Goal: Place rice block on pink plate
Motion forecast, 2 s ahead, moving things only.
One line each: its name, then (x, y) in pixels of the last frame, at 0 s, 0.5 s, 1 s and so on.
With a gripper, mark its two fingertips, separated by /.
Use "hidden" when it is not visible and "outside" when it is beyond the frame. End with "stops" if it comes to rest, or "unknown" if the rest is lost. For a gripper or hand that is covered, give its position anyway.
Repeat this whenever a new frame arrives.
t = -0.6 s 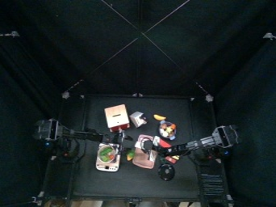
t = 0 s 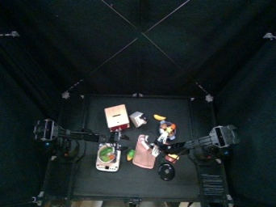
robot's left gripper: (132, 140)/(131, 150) (132, 140)/(131, 149) (132, 136)/(131, 146) (127, 129)/(128, 138) (126, 128)/(127, 137)
robot's right gripper: (149, 146)/(153, 139) (149, 147)/(153, 141) (150, 147)/(155, 141) (151, 143)/(156, 136) (144, 134)/(150, 128)

